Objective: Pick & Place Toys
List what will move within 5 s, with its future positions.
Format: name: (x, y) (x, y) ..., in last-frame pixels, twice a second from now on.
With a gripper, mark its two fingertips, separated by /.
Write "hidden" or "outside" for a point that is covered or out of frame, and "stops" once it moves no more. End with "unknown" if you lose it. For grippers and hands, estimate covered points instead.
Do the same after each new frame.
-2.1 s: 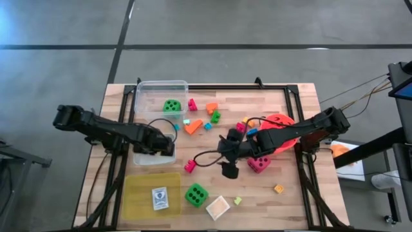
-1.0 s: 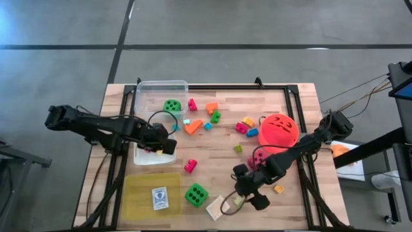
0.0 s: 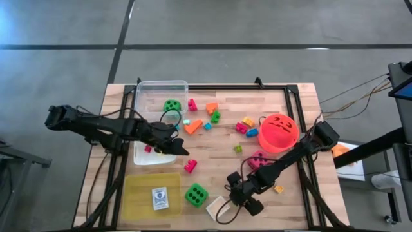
pale green block: hidden hidden hidden hidden (214, 153) (209, 146) hidden hidden hidden hidden hidden
robot's left gripper: (182, 154)/(188, 155) (182, 156)/(188, 156) (185, 154)/(190, 157) (193, 147)/(195, 153) (195, 147)/(198, 145) (200, 145)/(203, 140) (201, 145)/(205, 141) (202, 142)/(206, 140) (203, 144)/(206, 143) stops
robot's right gripper: (240, 205)/(233, 196) (238, 202)/(236, 199) (237, 200)/(236, 196) (223, 168)/(223, 164) (213, 152)/(214, 148) (208, 147)/(208, 143) (203, 144)/(204, 140) (203, 143)/(204, 139) (202, 143)/(203, 139) (202, 142)/(203, 138) (201, 145)/(203, 135)

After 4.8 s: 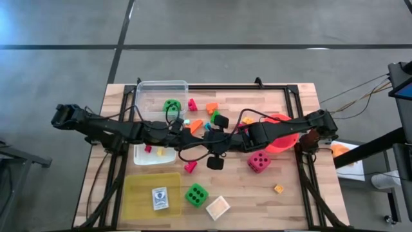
robot's left gripper: (203, 144)/(205, 143) (203, 144)/(205, 144) (172, 142)/(176, 142) (152, 145)/(156, 146) (153, 153)/(158, 155) (151, 157)/(156, 158) (152, 159)/(157, 160) (150, 159)/(159, 161) (152, 160)/(161, 161) (153, 155)/(162, 158) (159, 147)/(168, 152)
robot's right gripper: (202, 142)/(203, 138) (201, 148)/(204, 134) (211, 152)/(214, 137) (211, 148)/(215, 134) (211, 148)/(215, 134) (211, 148)/(215, 134) (211, 149)/(215, 134) (211, 149)/(215, 134) (214, 147)/(219, 134) (232, 160)/(230, 146) (241, 158)/(237, 146)

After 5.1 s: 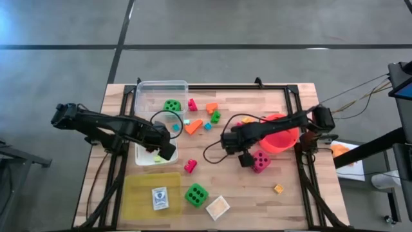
robot's left gripper: (160, 147)/(168, 152) (164, 147)/(172, 152) (166, 146)/(174, 151) (170, 145)/(177, 149) (196, 136)/(202, 137) (199, 137)/(205, 137) (198, 138)/(205, 138) (202, 137)/(204, 138) (199, 137)/(200, 137) (166, 140)/(169, 140) (165, 149)/(168, 150)
robot's right gripper: (241, 157)/(238, 145) (241, 158)/(238, 146) (238, 154)/(237, 150) (232, 149)/(232, 144) (212, 142)/(212, 136) (199, 144)/(199, 138) (199, 139)/(199, 133) (198, 139)/(200, 127) (201, 147)/(202, 131) (209, 152)/(210, 136) (210, 154)/(211, 138)

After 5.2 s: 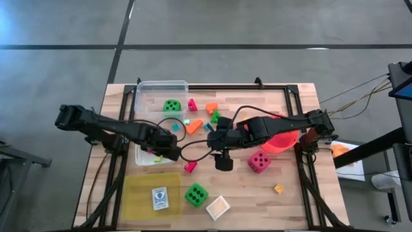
robot's left gripper: (167, 155)/(169, 156) (164, 156)/(166, 157) (162, 157)/(165, 158) (160, 158)/(166, 159) (159, 160)/(167, 162) (165, 158)/(171, 159) (167, 155)/(173, 156) stops
robot's right gripper: (212, 154)/(213, 139) (212, 154)/(214, 139) (212, 154)/(214, 139) (212, 154)/(214, 139) (214, 159)/(214, 143) (236, 166)/(234, 152) (251, 173)/(247, 159) (265, 172)/(260, 159) (267, 171)/(260, 159) (264, 168)/(257, 157) (263, 167)/(258, 160)

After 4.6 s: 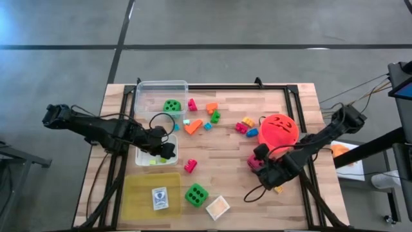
large pink die: (259, 162) (259, 162) (256, 162) (248, 160) (236, 150) (224, 143) (213, 145) (207, 146) (202, 147) stops
robot's left gripper: (169, 154)/(175, 156) (170, 155)/(175, 156) (170, 155)/(176, 156) (173, 154)/(178, 156) (189, 138)/(192, 142) (192, 135)/(192, 145) (198, 137)/(197, 155) (199, 137)/(198, 157) (199, 136)/(198, 154) (199, 143)/(198, 153) (199, 143)/(197, 153)
robot's right gripper: (263, 169)/(257, 157) (262, 167)/(258, 161) (257, 169)/(255, 165) (249, 163)/(249, 160) (240, 147)/(240, 145) (231, 140)/(232, 138) (218, 141)/(218, 140) (210, 140)/(210, 140) (206, 142)/(206, 141) (205, 143)/(205, 142) (203, 147)/(206, 139)

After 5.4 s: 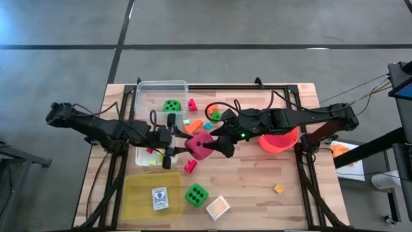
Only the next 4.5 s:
large pink die: (200, 145) (196, 137) (173, 112) (155, 93) (155, 98) (152, 102) (151, 103) stops
robot's left gripper: (195, 139)/(194, 148) (191, 132)/(191, 139) (163, 94)/(167, 98) (150, 88)/(155, 90) (151, 93)/(156, 95) (150, 98)/(155, 100) (149, 103)/(153, 104) stops
robot's right gripper: (205, 144)/(210, 134) (211, 130)/(217, 120) (220, 135)/(228, 124) (222, 142)/(229, 129) (223, 143)/(230, 130) (223, 146)/(230, 133) stops

